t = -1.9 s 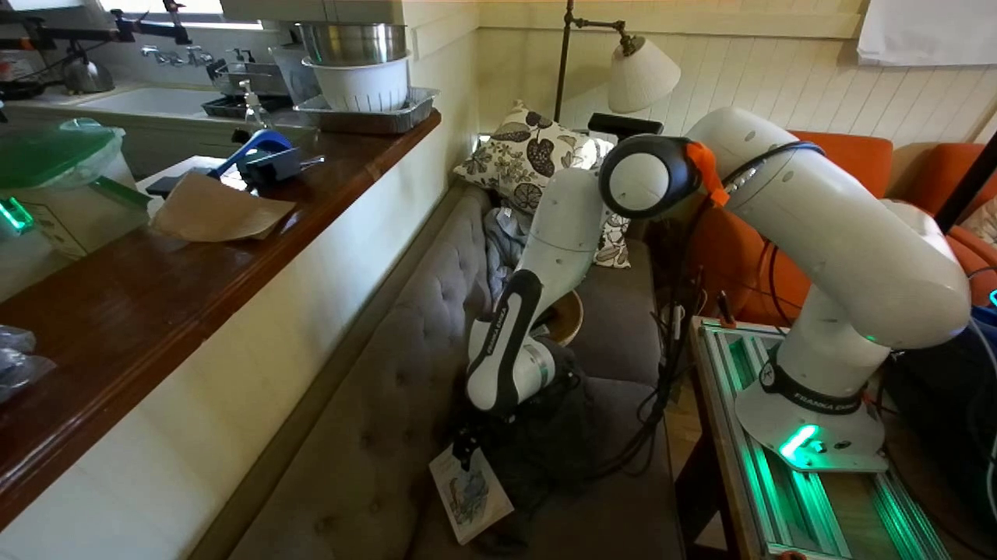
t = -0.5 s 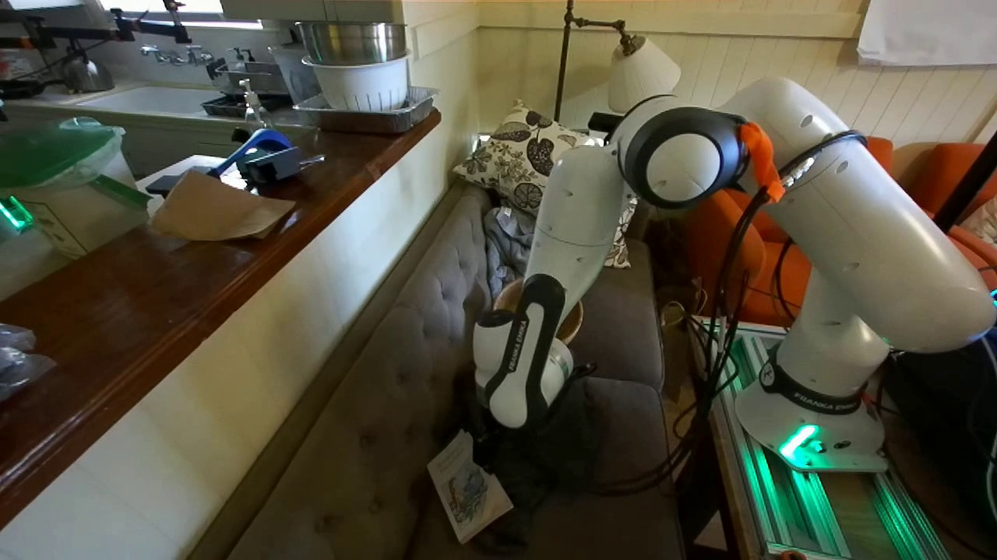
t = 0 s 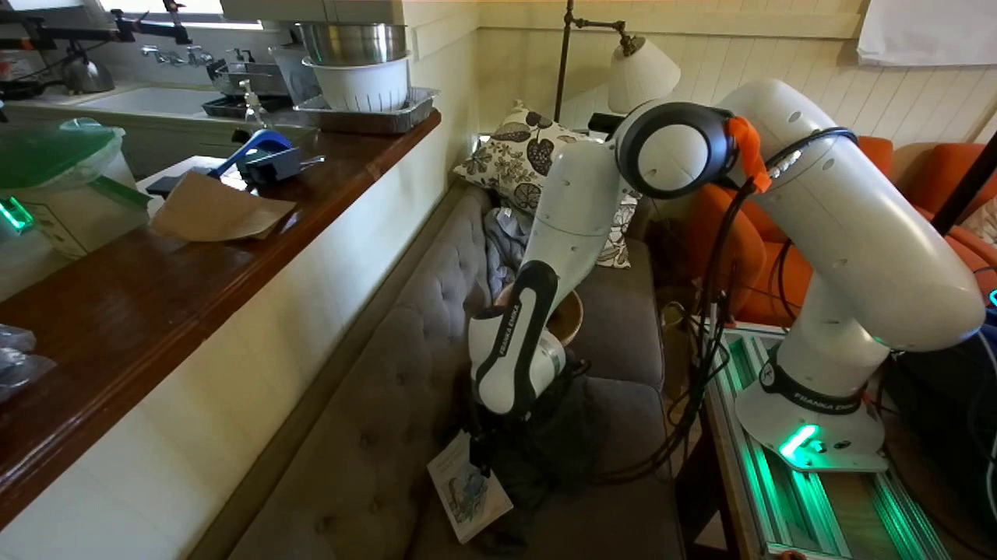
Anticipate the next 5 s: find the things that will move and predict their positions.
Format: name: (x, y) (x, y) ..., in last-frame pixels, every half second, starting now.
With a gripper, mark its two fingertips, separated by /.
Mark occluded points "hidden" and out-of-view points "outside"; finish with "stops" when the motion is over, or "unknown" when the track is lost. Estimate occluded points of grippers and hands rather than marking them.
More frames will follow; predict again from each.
paperback book with illustrated cover: (469, 488) (469, 488) (466, 492) (461, 498) (457, 503) (446, 507) (454, 498) (458, 466) (458, 433) (457, 402) (448, 378)
gripper: (512, 447)/(488, 472) (498, 456)/(473, 480) (488, 459)/(462, 481) (487, 460)/(460, 482) (482, 472)/(457, 490) (472, 480)/(456, 491) (468, 478)/(460, 484) (465, 441)/(460, 446) (454, 396)/(449, 401) (463, 384)/(458, 389) (454, 363)/(448, 366)

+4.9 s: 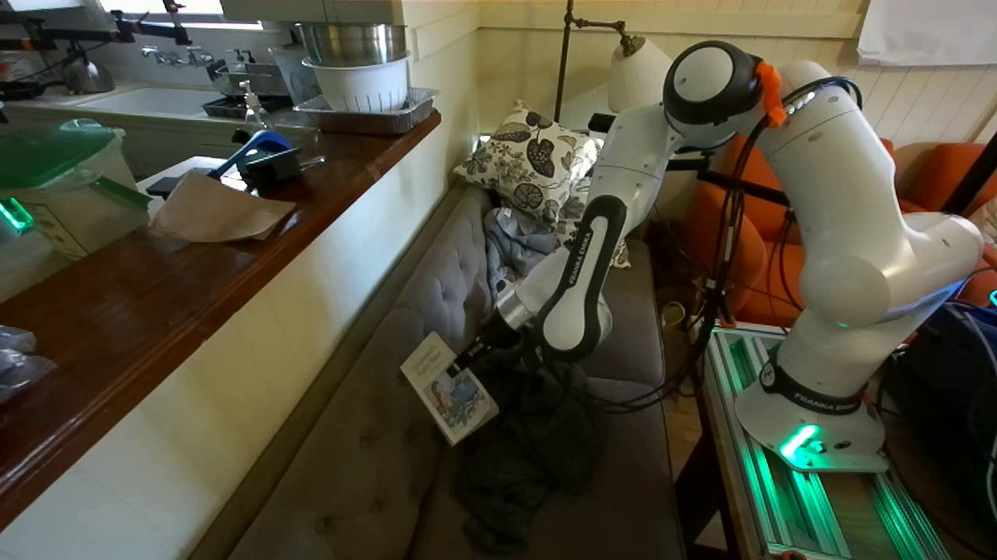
paperback book with illustrated cover: (449, 387) (440, 321) (427, 285) (427, 239) (421, 233) (387, 216) (341, 207) (298, 220) (259, 234) (217, 265) (170, 279)
gripper: (456, 372)/(451, 376) (450, 307)/(444, 308) (439, 272)/(432, 272) (440, 227)/(434, 222) (437, 226)/(431, 221) (408, 200)/(401, 191) (363, 203)/(354, 190) (307, 214)/(297, 198) (308, 218)/(299, 202) (274, 257)/(264, 241) (234, 262)/(224, 245)

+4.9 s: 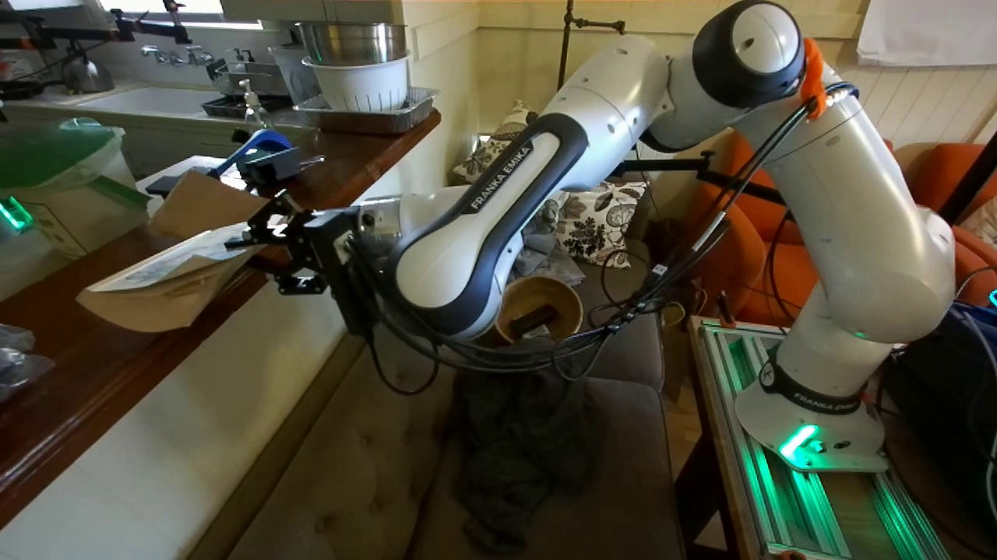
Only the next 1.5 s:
gripper: (240, 262)/(230, 244) (229, 260)/(219, 243) (229, 263)/(208, 232) (263, 217)/(221, 162)

